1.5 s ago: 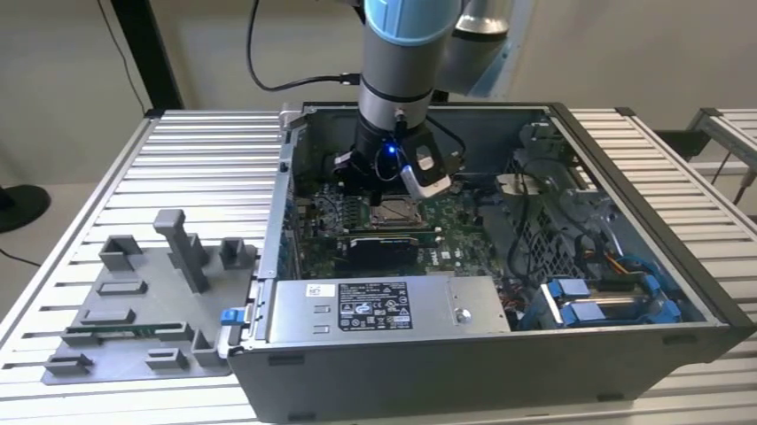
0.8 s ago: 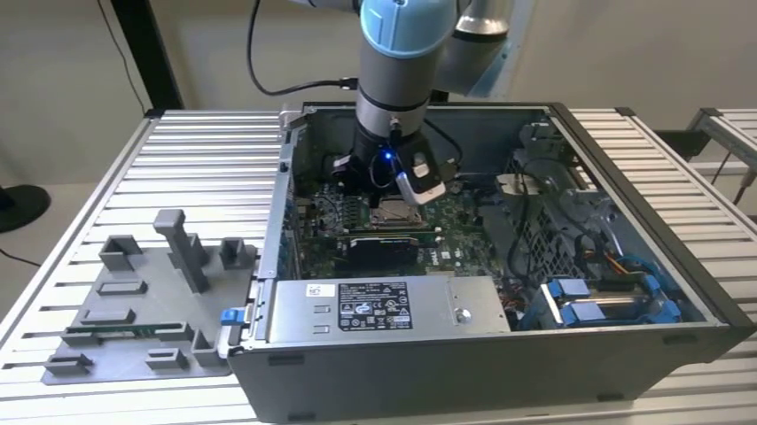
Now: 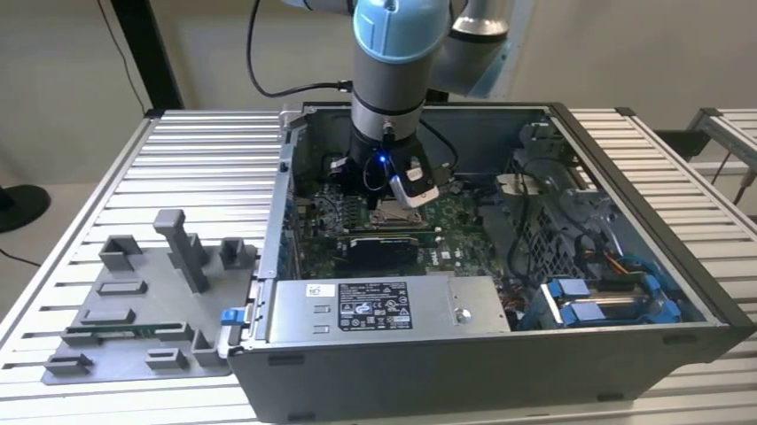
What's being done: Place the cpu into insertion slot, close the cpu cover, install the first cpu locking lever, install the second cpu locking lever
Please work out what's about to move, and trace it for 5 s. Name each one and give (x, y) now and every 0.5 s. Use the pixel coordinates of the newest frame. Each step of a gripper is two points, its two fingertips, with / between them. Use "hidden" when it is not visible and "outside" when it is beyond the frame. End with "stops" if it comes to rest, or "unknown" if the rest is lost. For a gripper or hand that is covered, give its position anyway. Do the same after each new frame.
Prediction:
gripper: (372, 206)/(372, 206) (370, 208)/(370, 208) (369, 209)/(369, 209) (368, 211)/(368, 211) (367, 213)/(367, 213) (366, 215)/(366, 215) (363, 217)/(363, 217) (362, 219)/(362, 219) (361, 218)/(361, 218) (361, 208)/(361, 208) (361, 196)/(361, 196)

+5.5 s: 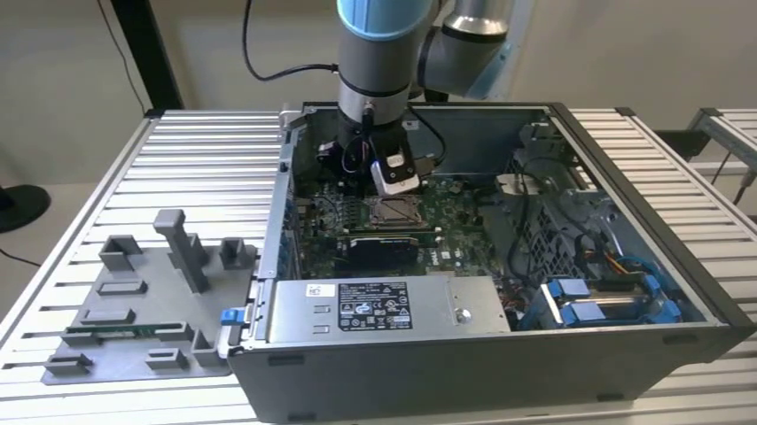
gripper: (361, 195)/(361, 195) (362, 200)/(362, 200) (362, 193)/(362, 193) (368, 198)/(368, 198) (378, 200)/(378, 200) (385, 201)/(385, 201) (397, 202)/(397, 202) (396, 198)/(396, 198) (383, 200)/(383, 200) stops

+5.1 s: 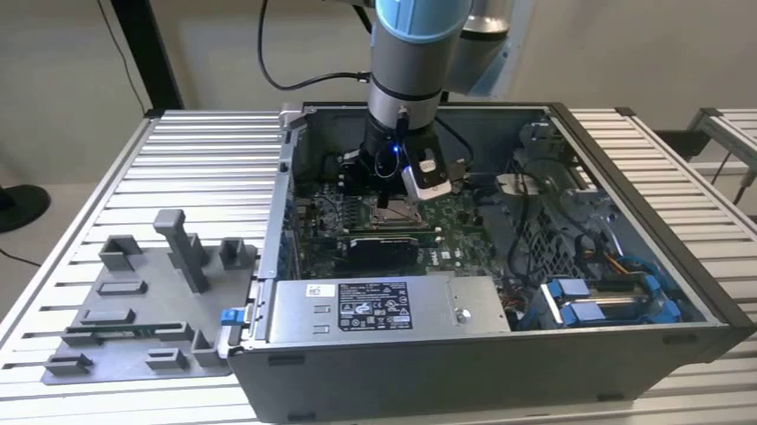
gripper: (384, 205)/(384, 205) (382, 207)/(382, 207) (377, 210)/(377, 210) (375, 213)/(375, 213) (368, 216)/(368, 216) (366, 219)/(366, 219) (366, 221)/(366, 221) stops

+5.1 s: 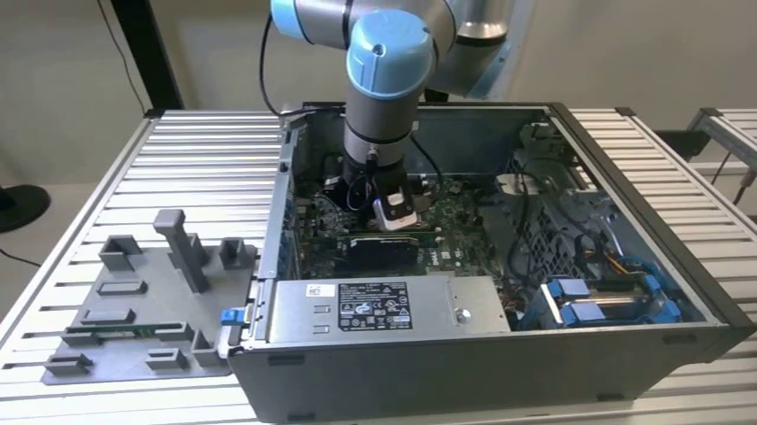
gripper: (363, 225)/(363, 225) (361, 226)/(361, 226) (359, 227)/(359, 227) (357, 227)/(357, 227) (357, 218)/(357, 218) (357, 208)/(357, 208) (358, 196)/(358, 196) (360, 192)/(360, 192) (365, 195)/(365, 195) (374, 199)/(374, 199) (386, 202)/(386, 202)

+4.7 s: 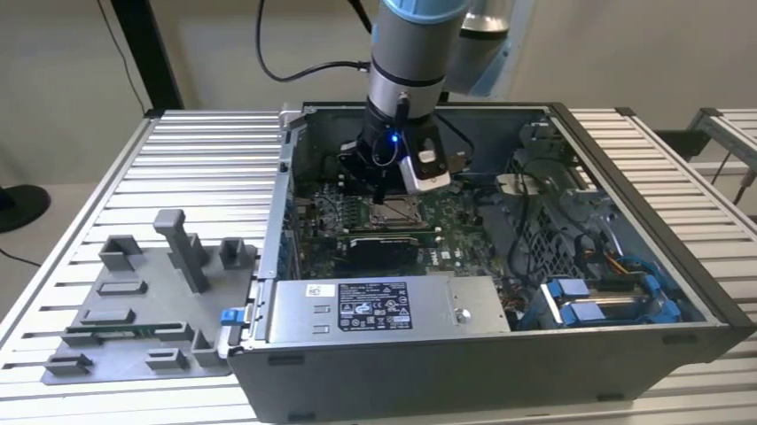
gripper: (380, 200)/(380, 200) (386, 202)/(386, 202) (386, 202)/(386, 202) (386, 201)/(386, 201) (385, 202)/(385, 202) (382, 202)/(382, 202) (374, 206)/(374, 206) (371, 211)/(371, 211) (370, 213)/(370, 213) stops

